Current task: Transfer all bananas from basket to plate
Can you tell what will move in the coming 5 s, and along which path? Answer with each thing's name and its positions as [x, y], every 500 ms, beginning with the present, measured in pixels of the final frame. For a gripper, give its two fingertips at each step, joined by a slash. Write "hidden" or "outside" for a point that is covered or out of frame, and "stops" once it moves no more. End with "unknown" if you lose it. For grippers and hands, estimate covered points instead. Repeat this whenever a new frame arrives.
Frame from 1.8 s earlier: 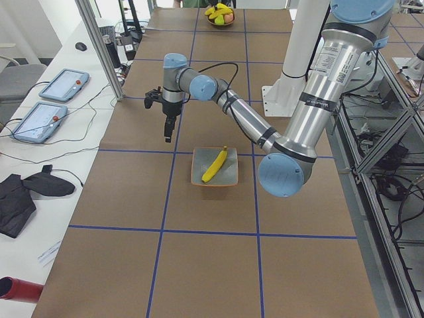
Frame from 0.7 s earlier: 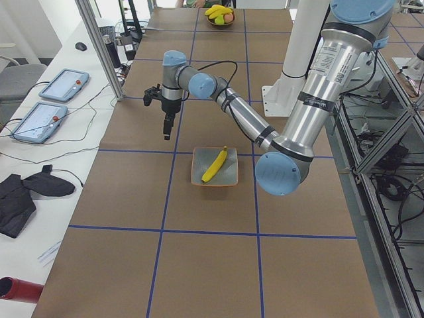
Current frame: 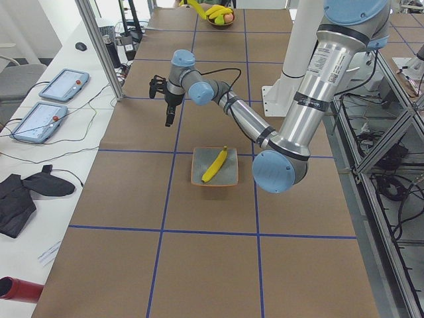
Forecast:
curved yellow banana: [195, 7] [195, 16] [198, 21] [202, 23] [205, 25] [208, 26] stops
robot's left gripper: [167, 126]/[169, 112] [180, 110]/[179, 93] [196, 86]/[191, 70] [208, 68]/[203, 51] [217, 56]/[213, 39] [225, 51]/[221, 34] [231, 47]/[227, 30] [224, 49]/[222, 32] [221, 45]/[221, 28] [220, 41]/[221, 24] [220, 39]/[220, 22]
robot's right gripper: [187, 2]/[186, 2] [184, 14]/[184, 14] [188, 18]/[189, 19] [191, 22]/[191, 24] [194, 25]/[193, 26] [200, 26]/[198, 28] [203, 27]/[202, 29] stops

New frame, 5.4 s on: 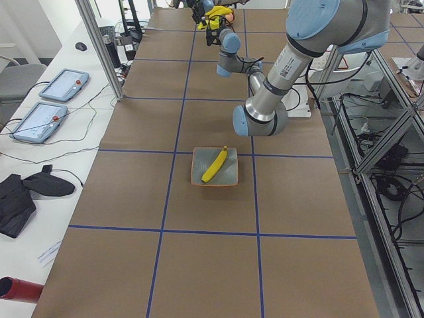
curved yellow banana: [211, 25] [211, 25] [211, 25] [212, 26] [212, 29] [206, 35] [191, 49] [176, 64] [171, 92] [172, 117] [182, 127]
robot's left gripper: [220, 37]/[220, 20] [222, 37]/[222, 20] [224, 37]/[224, 21] [225, 32]/[225, 23] [225, 31]/[225, 24] [224, 33]/[223, 26] [209, 50]/[208, 43] [186, 67]/[186, 60] [175, 98]/[175, 91] [185, 127]/[184, 121] [197, 139]/[196, 133]
robot's right gripper: [205, 25]/[203, 28] [205, 26]/[203, 29] [205, 26]/[203, 29] [205, 26]/[203, 30] [204, 23]/[201, 30] [200, 20]/[197, 26] [181, 15]/[181, 17] [172, 16]/[173, 13] [179, 17]/[178, 10] [182, 19]/[182, 12] [183, 19]/[183, 12]

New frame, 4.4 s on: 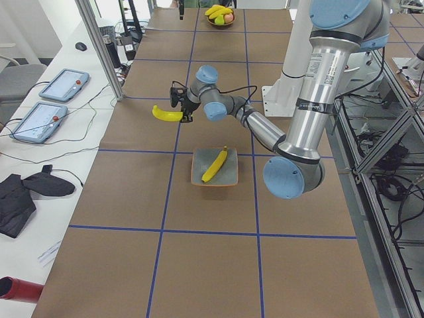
curved yellow banana: [170, 115] [180, 125] [189, 134] [199, 143] [208, 148] [213, 152] [215, 155] [218, 159] stops
robot's left gripper: [182, 122]/[181, 116] [195, 138]/[193, 131] [204, 141]/[202, 135] [214, 144]/[212, 139] [223, 150]/[221, 144] [227, 154]/[225, 148] [229, 159]/[228, 153] [229, 159]/[227, 149] [218, 153]/[216, 138] [194, 127]/[193, 113] [189, 122]/[188, 108]
robot's right gripper: [182, 19]/[181, 12] [183, 19]/[182, 12] [183, 19]/[183, 12] [183, 19]/[183, 12] [184, 19]/[183, 12] [184, 19]/[183, 12] [183, 19]/[182, 12] [183, 19]/[182, 12] [187, 18]/[186, 11] [197, 8]/[195, 2] [214, 3]/outside

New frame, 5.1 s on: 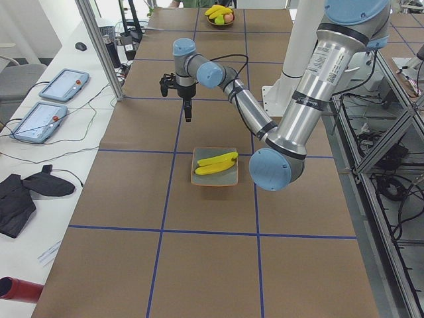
robot's right gripper: [216, 3]/outside [226, 5]/outside [228, 10]/[223, 4] [228, 11]/[223, 5] [227, 12]/[222, 6] [226, 13]/[222, 7] [227, 14]/[223, 8] [227, 14]/[223, 9] [225, 12]/[222, 9] outside outside

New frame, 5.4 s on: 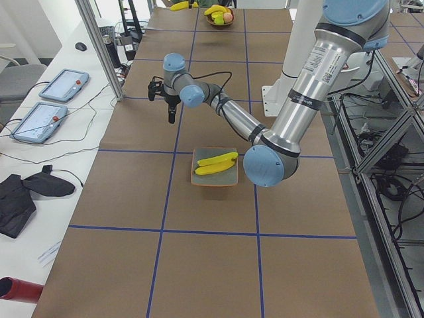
curved yellow banana: [183, 5] [185, 22] [188, 39] [194, 51] [202, 59] [211, 66] stops
robot's left gripper: [171, 123]/[172, 108] [152, 129]/[154, 114] [151, 116]/[150, 99] [167, 93]/[162, 76] [176, 82]/[171, 65] [188, 79]/[184, 63] [199, 79]/[195, 63] [204, 76]/[201, 61] stops
robot's right gripper: [190, 8]/[188, 5] [184, 30]/[183, 27] [189, 46]/[188, 44] [201, 55]/[199, 53] [213, 68]/[211, 64] [216, 70]/[214, 67] [217, 70]/[214, 67] [217, 70]/[214, 67] stops

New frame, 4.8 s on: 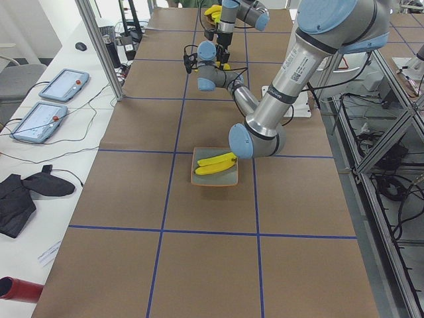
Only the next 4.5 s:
curved yellow banana: [213, 66] [214, 66] [215, 66] [214, 69] [209, 78] [207, 91] [212, 113] [206, 123] [195, 128] [184, 133]
robot's left gripper: [204, 74]/[202, 63] [205, 73]/[203, 64] [206, 73]/[204, 65] [206, 73]/[205, 66] [196, 83]/[194, 76] [195, 102]/[192, 94] [202, 124]/[199, 117] [198, 137]/[194, 129] [185, 143]/[180, 136] [170, 143]/[167, 135]
robot's right gripper: [220, 69]/[217, 66] [220, 70]/[217, 66] [221, 69]/[217, 65] [223, 65]/[217, 59] [217, 50]/[213, 43] [210, 42]/[208, 35] stops

